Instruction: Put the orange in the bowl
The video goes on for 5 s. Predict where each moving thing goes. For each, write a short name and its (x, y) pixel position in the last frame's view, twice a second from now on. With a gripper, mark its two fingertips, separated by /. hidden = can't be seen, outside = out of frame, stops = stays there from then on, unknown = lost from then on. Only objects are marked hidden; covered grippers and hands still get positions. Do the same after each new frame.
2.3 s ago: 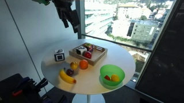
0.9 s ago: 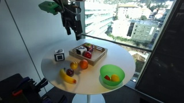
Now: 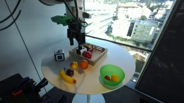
gripper: (80, 50)/(72, 46) (81, 55)/(73, 51) (84, 57)/(74, 53) (85, 58)/(75, 54) (85, 58)/(75, 54) (84, 64)/(74, 60) (85, 67)/(76, 63) (86, 66)/(77, 62) (86, 65)/(78, 61) (88, 64)/(79, 60) (89, 63)/(80, 60)

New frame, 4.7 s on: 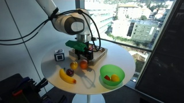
orange: (84, 64) (84, 64) (84, 64) (84, 64) (84, 64) (84, 64) (84, 63) (85, 62) (87, 61) (92, 61) (96, 62)
gripper: (88, 64)/(79, 60) (89, 63)/(80, 60) (89, 63)/(80, 60) (89, 64)/(80, 60) (88, 65)/(80, 61) (88, 65)/(81, 62) (87, 64)/(81, 61) (88, 63)/(81, 60) (91, 63)/(84, 59) (96, 63)/(88, 58) (101, 64)/(93, 59)

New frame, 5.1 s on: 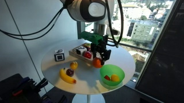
orange: (98, 63) (102, 66) (105, 69) (106, 70) (107, 73) (107, 74) (107, 76) stops
gripper: (102, 64)/(95, 59) (107, 68)/(99, 62) (110, 71)/(102, 65) (110, 72)/(103, 66) (111, 74)/(102, 66) (109, 72)/(100, 64) (105, 66)/(96, 59) (99, 60)/(90, 55) (93, 57)/(84, 52) (87, 53)/(78, 48) (84, 48)/(76, 44)

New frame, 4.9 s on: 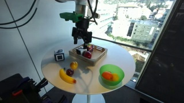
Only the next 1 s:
gripper: (84, 49)/(76, 45) (82, 43)/(74, 39) (81, 40)/(72, 36)

